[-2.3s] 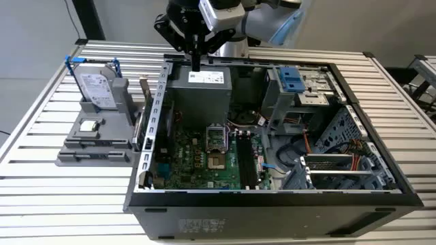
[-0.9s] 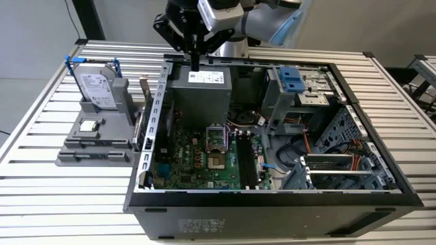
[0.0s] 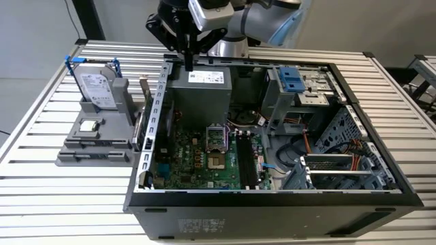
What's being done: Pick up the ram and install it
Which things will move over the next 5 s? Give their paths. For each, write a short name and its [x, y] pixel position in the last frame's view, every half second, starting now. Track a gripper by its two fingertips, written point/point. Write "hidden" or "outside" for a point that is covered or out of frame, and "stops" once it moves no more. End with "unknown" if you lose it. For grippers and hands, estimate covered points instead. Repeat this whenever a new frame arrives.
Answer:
gripper: [190, 67]/[190, 67] [186, 67]/[186, 67] [180, 67]/[180, 67] [176, 67]/[176, 67] [174, 67]/[174, 67] [171, 67]/[171, 67] [168, 67]/[168, 67] [165, 67]/[165, 67] [161, 67]/[161, 67] [158, 67]/[158, 67] [155, 67]/[155, 67]

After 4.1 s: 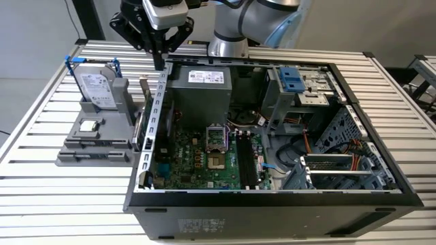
gripper: [161, 67]/[161, 67] [158, 67]/[158, 67] [155, 66]/[155, 66] [152, 66]/[152, 66] [149, 66]/[149, 66] [146, 66]/[146, 66] [143, 66]/[143, 66] [140, 66]/[140, 66] [136, 66]/[136, 66] [134, 66]/[134, 66] [131, 66]/[131, 66]

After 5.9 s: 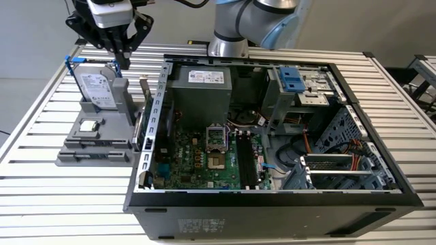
gripper: [126, 66]/[126, 66] [122, 66]/[122, 66] [115, 65]/[115, 65] [109, 65]/[109, 65] [104, 65]/[104, 65] [99, 65]/[99, 65] [95, 65]/[95, 65] [89, 64]/[89, 64] [82, 64]/[82, 64] [76, 64]/[76, 64] [72, 64]/[72, 64]

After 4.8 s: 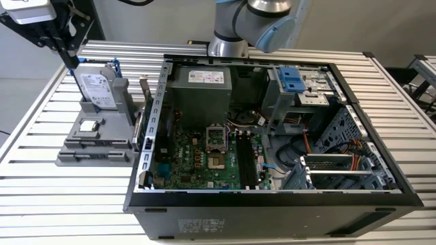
gripper: [74, 64]/[74, 64] [70, 64]/[70, 64] [67, 64]/[67, 64] [67, 64]/[67, 64] [65, 67]/[65, 67] [62, 72]/[62, 72] [59, 77]/[59, 77] [56, 80]/[56, 80] stops

